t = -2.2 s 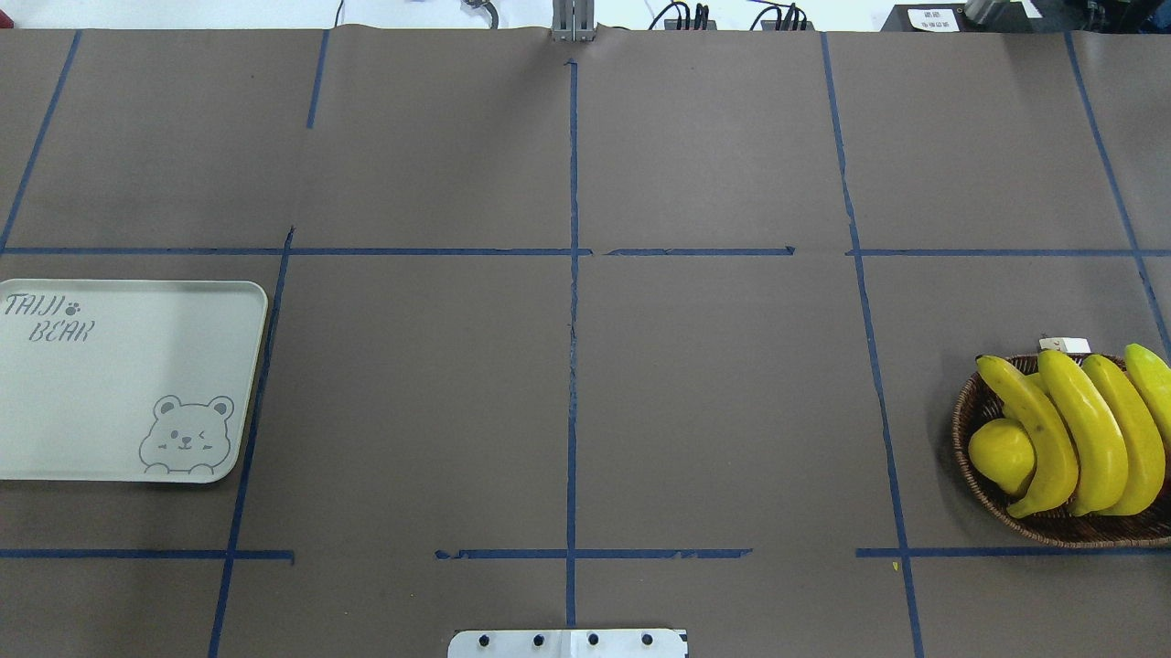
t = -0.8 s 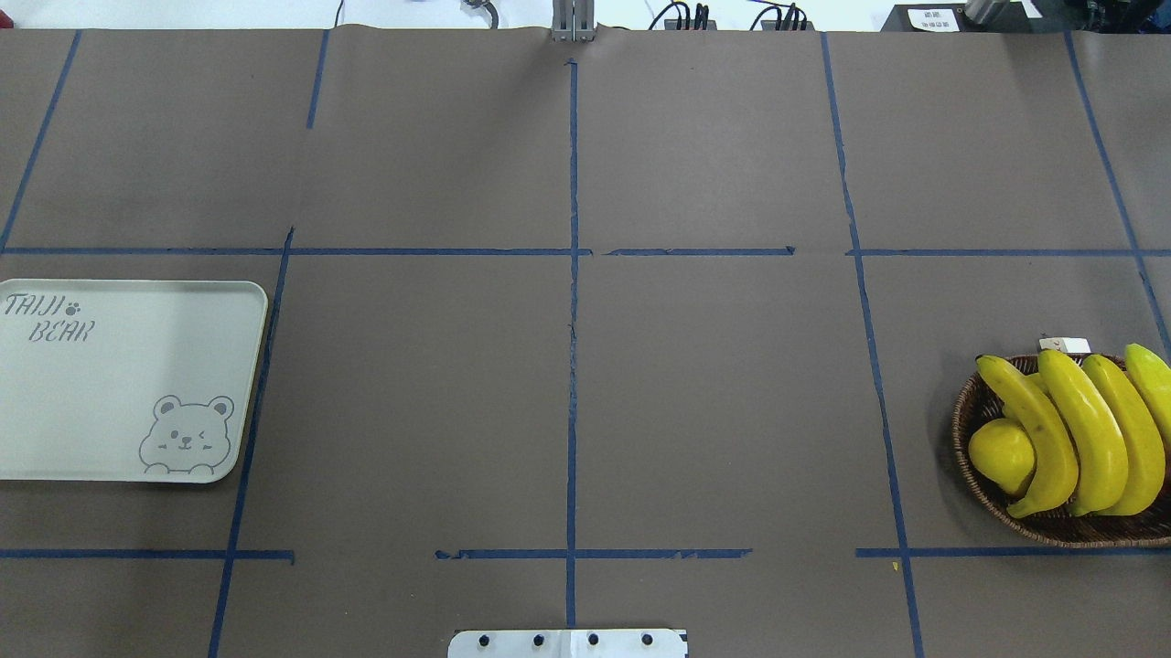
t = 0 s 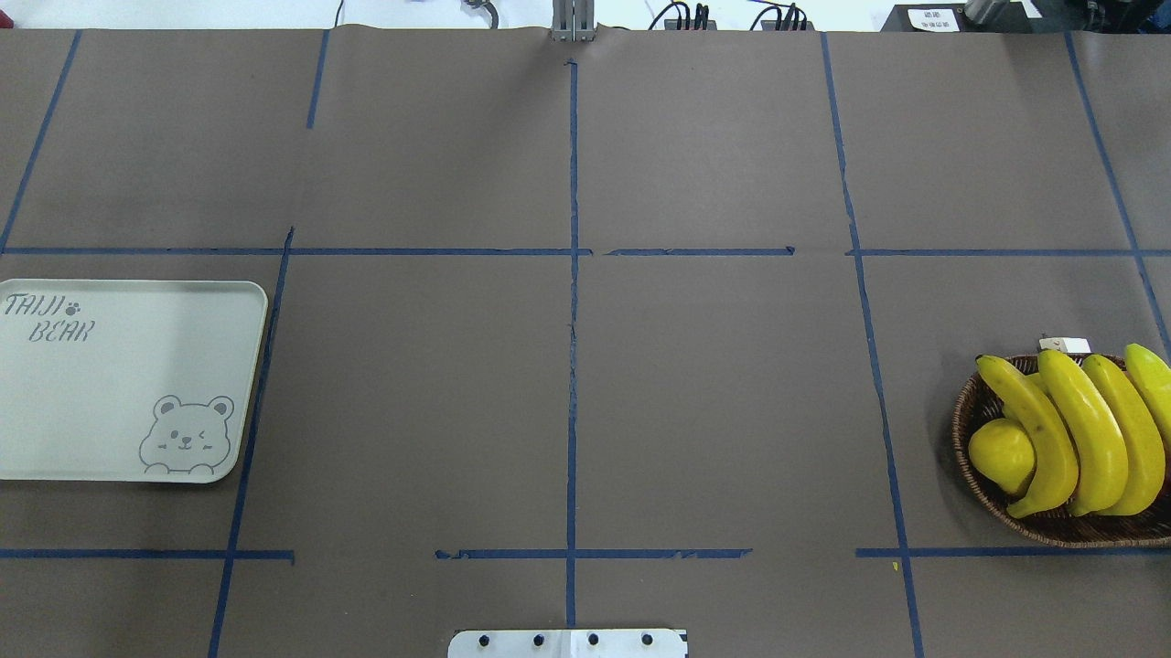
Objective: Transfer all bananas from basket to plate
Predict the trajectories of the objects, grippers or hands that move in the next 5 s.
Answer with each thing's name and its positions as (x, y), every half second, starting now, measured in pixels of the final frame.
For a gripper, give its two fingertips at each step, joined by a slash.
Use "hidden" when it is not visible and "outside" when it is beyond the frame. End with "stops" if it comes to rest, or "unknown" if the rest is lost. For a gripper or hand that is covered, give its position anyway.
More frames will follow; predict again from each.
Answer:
robot's right gripper: outside outside outside outside outside outside outside (1169, 461)/outside (1166, 459)/outside (1169, 456)/outside outside

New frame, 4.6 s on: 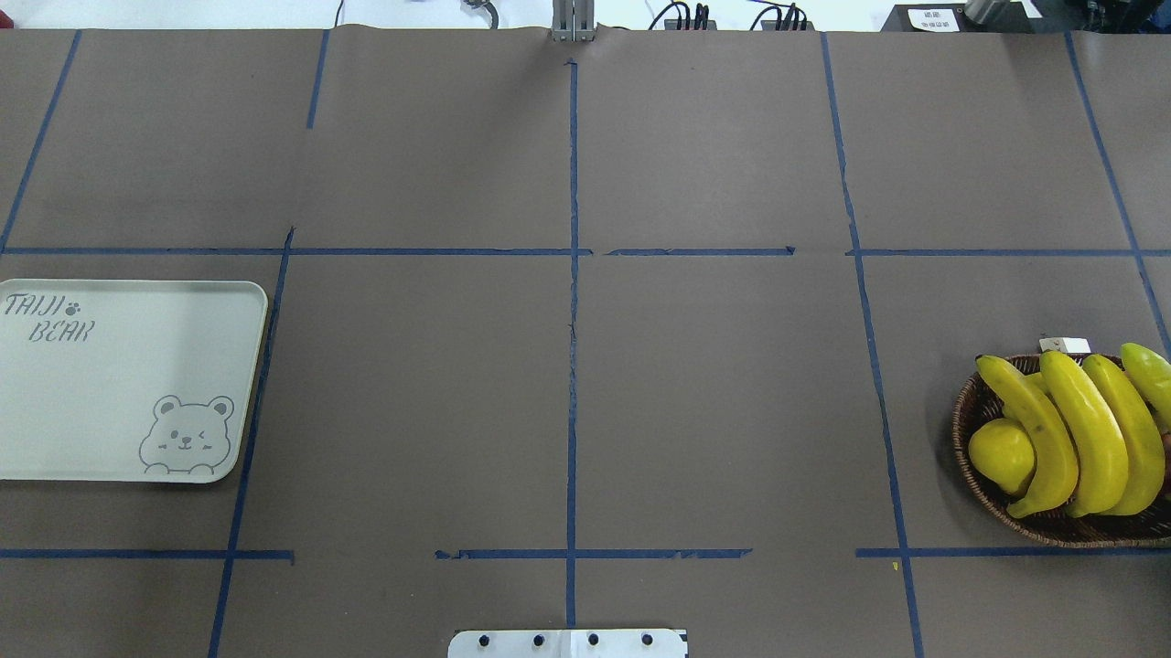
yellow banana: (1153, 380) hidden hidden hidden hidden (1014, 155) (820, 217) (684, 289) (623, 339) (587, 362) (577, 377)
robot's left gripper: outside outside outside outside outside outside outside/(22, 196) (215, 199)/(261, 166) (393, 239)/(439, 189) (483, 293)/(535, 242) (536, 337)/(589, 291)
robot's right gripper: outside outside outside outside outside (988, 183)/(1015, 183) (788, 242)/(818, 247) (661, 315)/(692, 322) (599, 373)/(631, 376) (562, 397)/(593, 398) (553, 406)/(584, 406)

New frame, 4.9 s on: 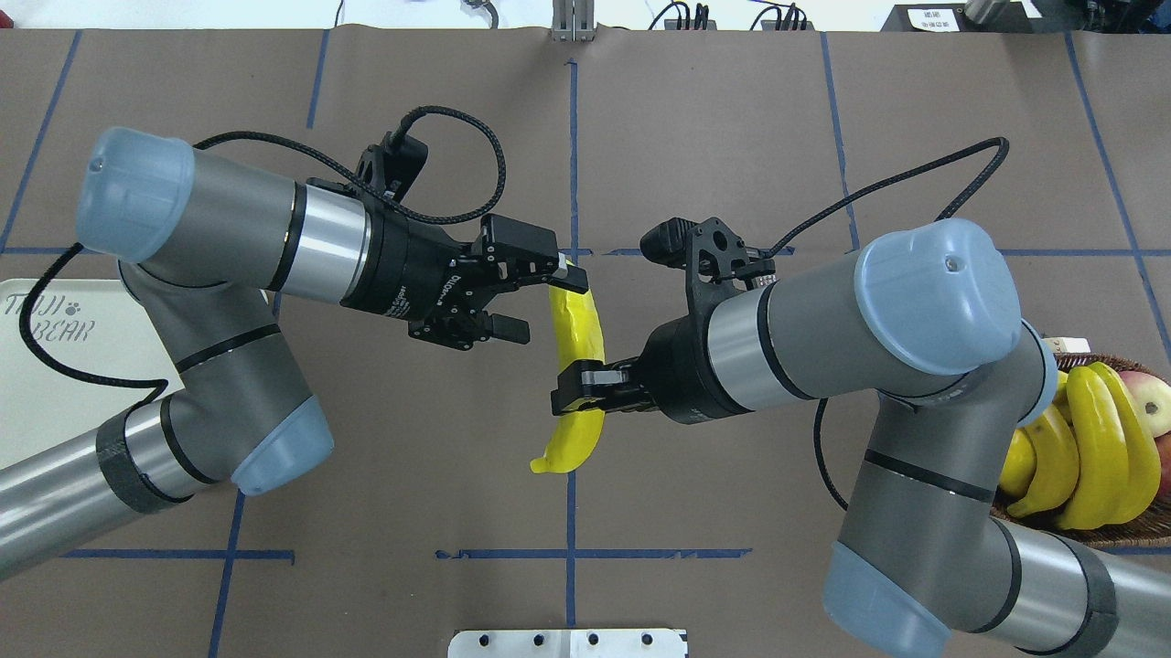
yellow banana: (576, 377) (578, 379) (579, 382) (580, 384) (577, 382) (525, 365) (390, 359) (226, 358) (94, 353) (63, 356) (32, 360)
robot's left gripper: (530, 331)/(583, 284) (548, 356)/(601, 313) (563, 367)/(606, 334) (578, 363)/(600, 346) (575, 362)/(598, 345) (535, 339)/(557, 323) (405, 333)/(428, 321) (214, 337)/(238, 330) (94, 336)/(121, 332) (51, 345)/(79, 341) (23, 349)/(51, 344)
robot's right gripper: (554, 404)/(585, 405) (550, 412)/(581, 412) (550, 416)/(580, 415) (548, 416)/(584, 416) (534, 413)/(612, 415) (553, 412)/(630, 414) (618, 387)/(691, 393) (699, 343)/(768, 356) (737, 325)/(805, 341) (742, 321)/(810, 337) (747, 322)/(814, 338)

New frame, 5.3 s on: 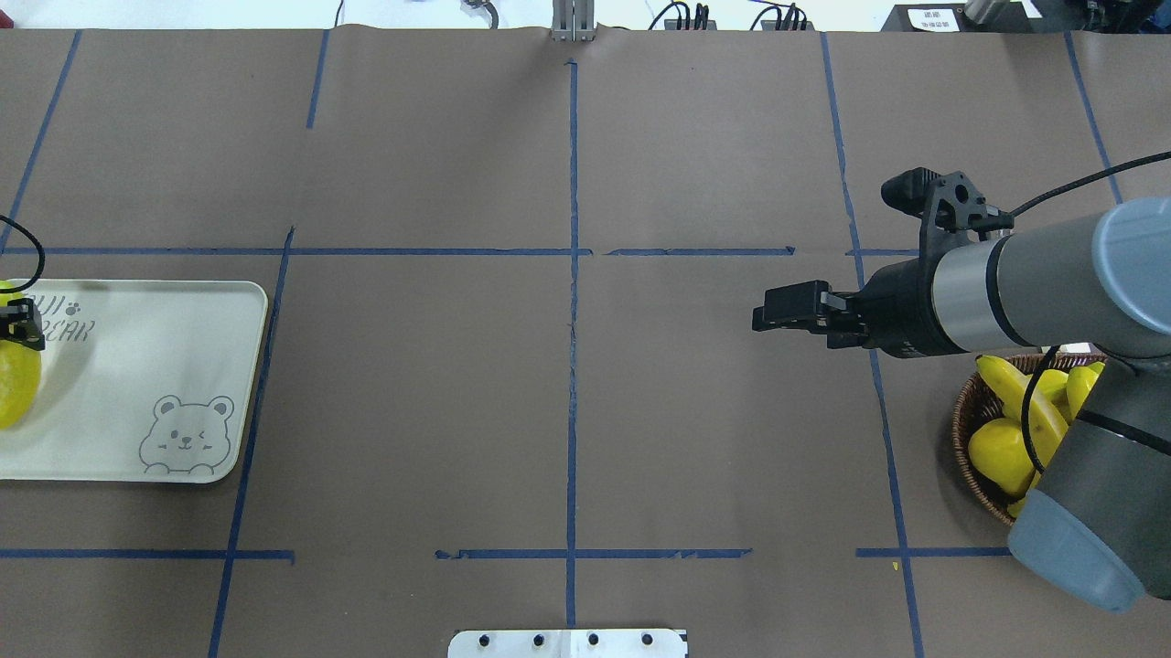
yellow banana: (1100, 450) (1100, 450) (1100, 450) (1100, 450) (1100, 450) (1100, 450) (1100, 450) (1103, 449) (1109, 448) (1115, 447) (1124, 421)
robot's left gripper: (9, 349)/(39, 344) outside/(43, 331) outside/(44, 310) outside/(53, 299) outside/(60, 292) outside/(64, 288) outside/(70, 292) stops
robot's right gripper: (756, 320)/(824, 336) (828, 311)/(896, 327) (969, 325)/(1040, 329) (1086, 351)/(1160, 351) (1078, 412)/(1151, 410) (1071, 449)/(1132, 445) (1079, 459)/(1131, 455) (1075, 469)/(1126, 465) (1083, 471)/(1115, 468) (1089, 468)/(1121, 465) (1117, 462)/(1149, 460)

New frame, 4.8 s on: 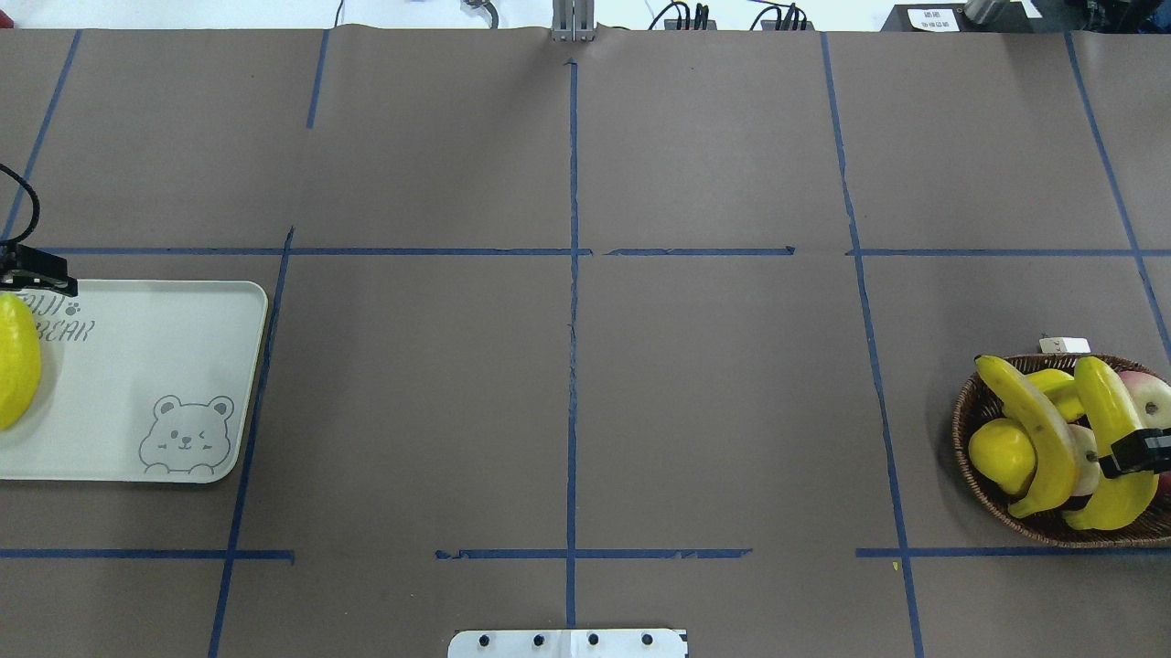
yellow banana: (1118, 446) (1131, 392) (1072, 331) (871, 277) (728, 311) (605, 341) (574, 360) (556, 380) stops
robot's left gripper: outside/(72, 290) outside/(72, 290) (4, 304)/(77, 290) (78, 267)/(145, 252) (272, 247)/(329, 223) (423, 264)/(471, 221) (505, 318)/(556, 278) (529, 340)/(581, 302) (536, 351)/(586, 316) (547, 358)/(585, 332) (555, 354)/(576, 340)
robot's right gripper: (1102, 467)/(1133, 465) (1145, 444)/outside (1063, 336)/(1097, 332) (843, 294)/(875, 287) (668, 337)/(702, 332) (587, 372)/(622, 368) (558, 391)/(594, 387) (540, 415)/(576, 409) (537, 417)/(573, 411) (535, 415)/(571, 410) (525, 415)/(582, 406)

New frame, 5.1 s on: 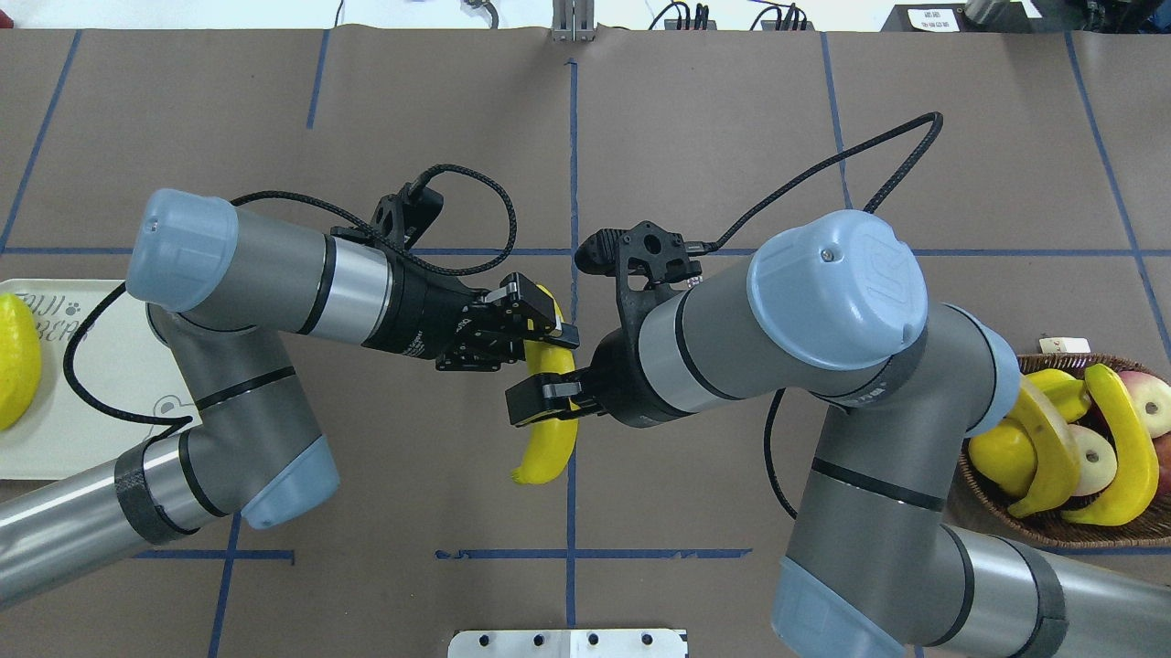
yellow banana: (549, 384) (503, 369) (388, 348) (243, 357) (98, 366) (62, 371) (75, 370) (88, 368) stops
robot's left gripper: (554, 355)/(576, 340) (530, 348)/(553, 332) (371, 299)/(393, 284) (134, 314)/(159, 305) (74, 335)/(102, 326) (60, 341)/(88, 332) (43, 339)/(103, 320) (57, 323)/(126, 301) (76, 312)/(146, 289) stops
robot's right gripper: (522, 415)/(587, 406) (516, 406)/(600, 399) (560, 374)/(641, 372) (619, 343)/(697, 347) (642, 333)/(719, 338) (655, 330)/(731, 336) (694, 321)/(769, 328) (830, 322)/(905, 325) (986, 344)/(1065, 342) (1023, 386)/(1102, 383) (1019, 431)/(1093, 418)

